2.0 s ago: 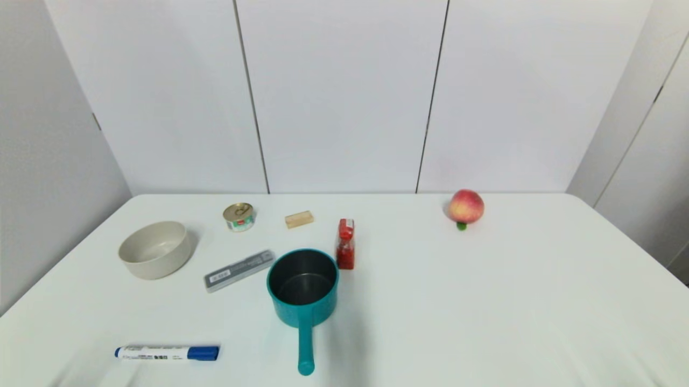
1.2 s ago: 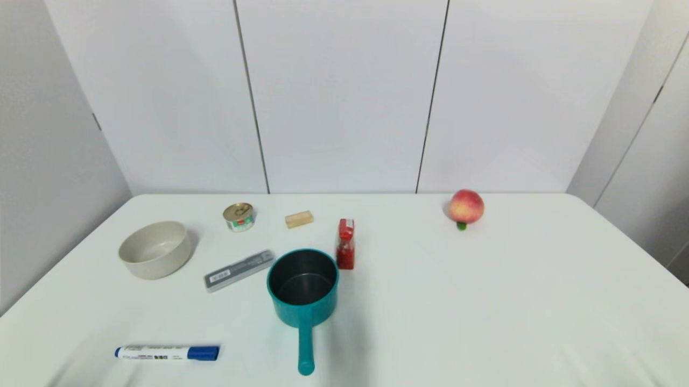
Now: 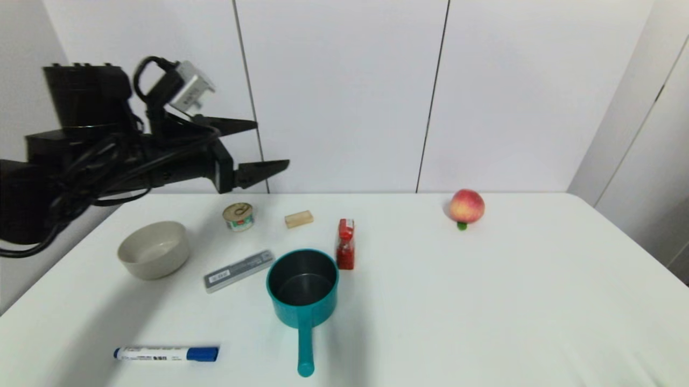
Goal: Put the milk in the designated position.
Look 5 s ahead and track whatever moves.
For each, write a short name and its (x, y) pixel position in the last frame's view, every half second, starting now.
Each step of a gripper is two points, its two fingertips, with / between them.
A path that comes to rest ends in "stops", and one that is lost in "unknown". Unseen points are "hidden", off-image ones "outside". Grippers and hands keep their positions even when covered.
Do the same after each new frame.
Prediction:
robot's left gripper: (256, 122)/(289, 157) (333, 174)/(351, 215) (342, 199)/(359, 237) (355, 214)/(373, 253) (356, 212)/(374, 247) (351, 215)/(370, 249) (349, 215)/(369, 247) (343, 213)/(363, 246) (341, 213)/(359, 247) (345, 218)/(360, 246) (350, 232)/(356, 243)

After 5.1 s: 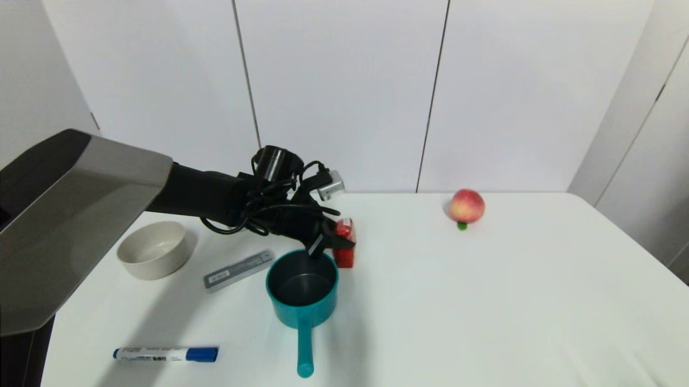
small red milk carton: (343, 243) (340, 214) (312, 153) (214, 138) (188, 171) (197, 179) (199, 188) (188, 201) (190, 209) (184, 211) (184, 212)
robot's left gripper: (351, 232)/(356, 243) (360, 201)/(367, 212) (303, 134)/(311, 143) (202, 129)/(212, 137) (193, 162)/(202, 169) (200, 169)/(209, 177) (201, 176)/(208, 184) (191, 191)/(198, 198) (187, 188)/(203, 204) (183, 180)/(203, 200) (169, 147)/(196, 170)

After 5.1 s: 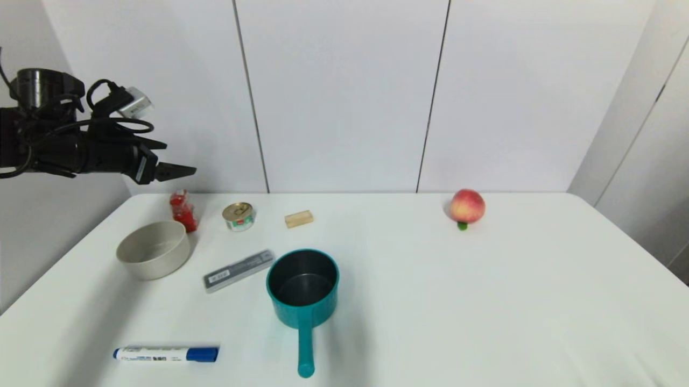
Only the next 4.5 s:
robot's left gripper: (166, 143)/(195, 166) (115, 147)/(158, 179) (28, 226)/(91, 282) outside/(69, 367) outside outside outside outside stops

